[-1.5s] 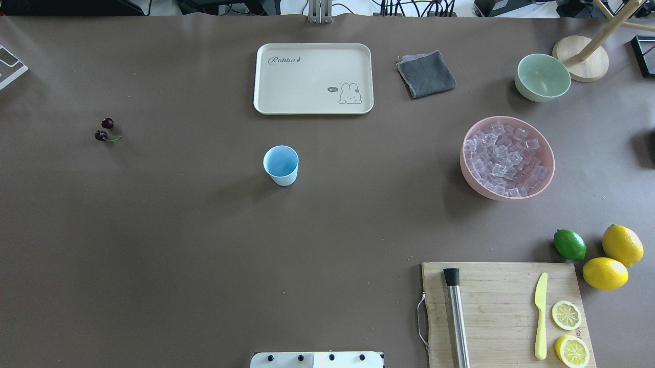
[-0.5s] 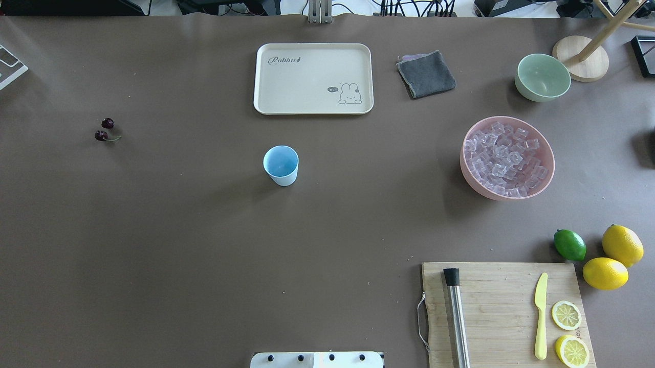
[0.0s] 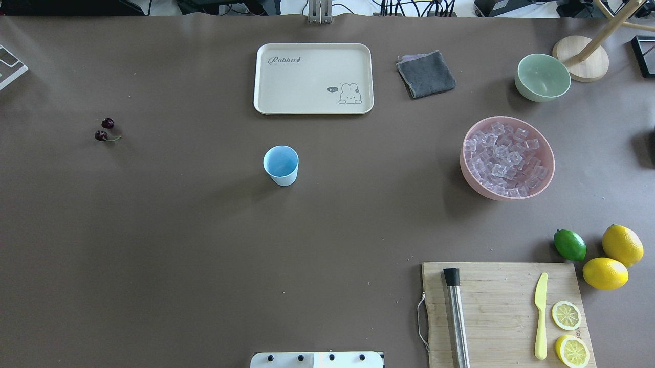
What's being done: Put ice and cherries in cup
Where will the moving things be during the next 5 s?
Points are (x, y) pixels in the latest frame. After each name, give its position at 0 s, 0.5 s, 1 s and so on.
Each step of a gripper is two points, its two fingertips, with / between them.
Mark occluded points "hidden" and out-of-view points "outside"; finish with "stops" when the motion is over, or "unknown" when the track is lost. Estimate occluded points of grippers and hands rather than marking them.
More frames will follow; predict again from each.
clear ice cube: (500, 153) (500, 153) (500, 153) (500, 153) (500, 153) (500, 153) (500, 153) (502, 155) (507, 149) (515, 128) (506, 95)
robot's right gripper: outside outside (619, 72)/outside (543, 80)/(584, 83) (504, 110)/(545, 114) (493, 136)/(533, 141) (490, 149)/(530, 153) (492, 155)/(522, 157) (500, 152)/(514, 153) (509, 133)/(522, 135) (508, 94)/(521, 96)

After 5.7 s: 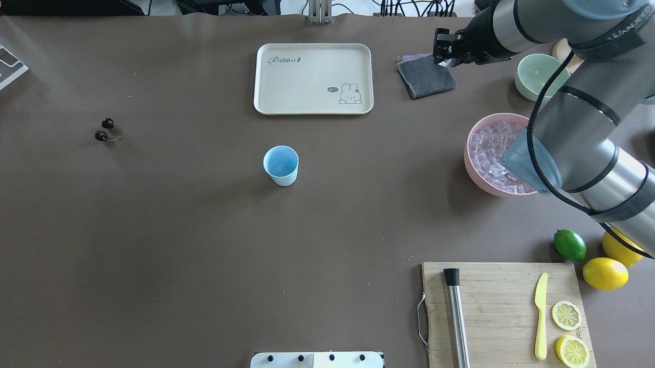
clear ice cube: (444, 62) (385, 85) hidden hidden (280, 155) (281, 162) (282, 169) stops
robot's right gripper: (435, 60)/(449, 62) (380, 80)/(394, 82) (329, 101)/(343, 103) (298, 127)/(311, 128) (278, 139)/(291, 140) (274, 150)/(287, 150) (267, 141)/(300, 141) (321, 98)/(360, 102) (415, 85)/(452, 90) (492, 106)/(530, 109) (509, 137)/(551, 137)

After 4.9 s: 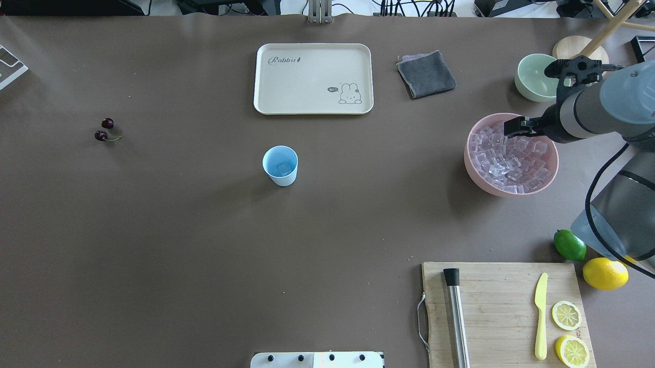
clear ice cube: (512, 163) (512, 163) (512, 163) (510, 164) (509, 166) (507, 157) (497, 128) (451, 95) hidden hidden hidden
robot's right gripper: (510, 133)/(552, 134) (506, 148)/(542, 148) (503, 158)/(529, 157) (502, 163)/(529, 162) (503, 166)/(526, 164) (505, 157)/(515, 157) (502, 131)/(513, 132) (449, 91)/(459, 91) (392, 87)/(403, 87) (341, 102)/(351, 101) (310, 128)/(320, 127)

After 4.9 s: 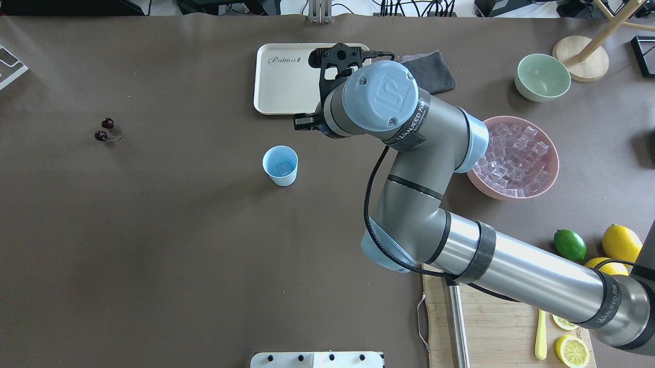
robot's right gripper: (314, 125)/(324, 124) (288, 144)/(298, 142) (280, 155)/(290, 154) (273, 159)/(290, 156) (287, 131)/(326, 127) (389, 90)/(425, 91) (482, 91)/(518, 92) (520, 118)/(559, 119) (514, 127)/(553, 133) (494, 134)/(536, 141) (486, 159)/(529, 166)

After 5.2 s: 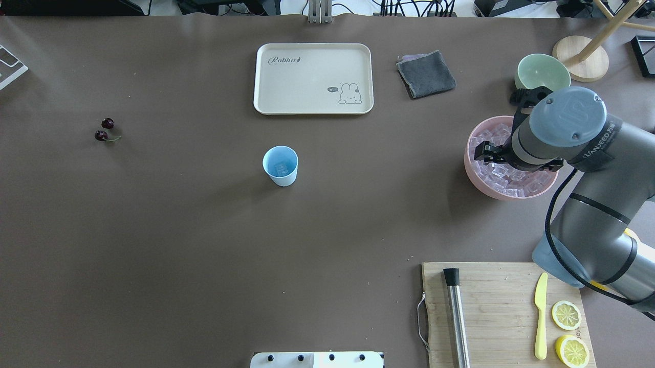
robot's right gripper: (487, 161)/(529, 168) (493, 159)/(528, 166) (496, 162)/(530, 168) (495, 167)/(525, 172) (487, 168)/(515, 173) (496, 168)/(512, 171) (510, 162)/(510, 162) (514, 156)/(515, 156) (501, 159)/(520, 162) (488, 163)/(527, 170) (489, 169)/(518, 174)

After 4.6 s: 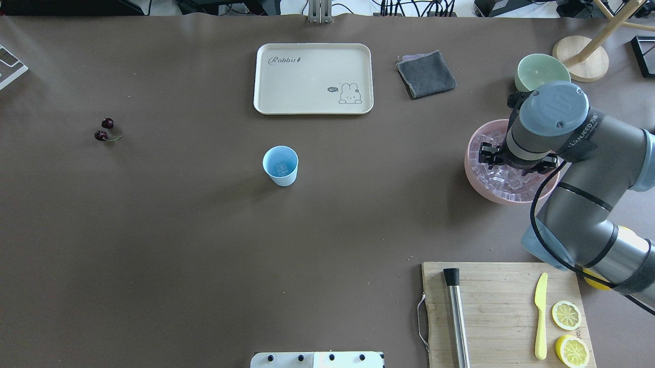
clear ice cube: (501, 175) (502, 175) (503, 175) (504, 175) (505, 175) (504, 175) (507, 165) (512, 146) (514, 127) (450, 111) (386, 95)
robot's right gripper: (489, 165)/(524, 172) (488, 170)/(517, 176) (489, 172)/(517, 177) (490, 171)/(518, 177) (492, 172)/(516, 177) (492, 173)/(515, 177) (492, 174)/(512, 177) (498, 169)/(509, 171) (507, 123)/(519, 126) (447, 71)/(460, 73) (376, 87)/(388, 87)

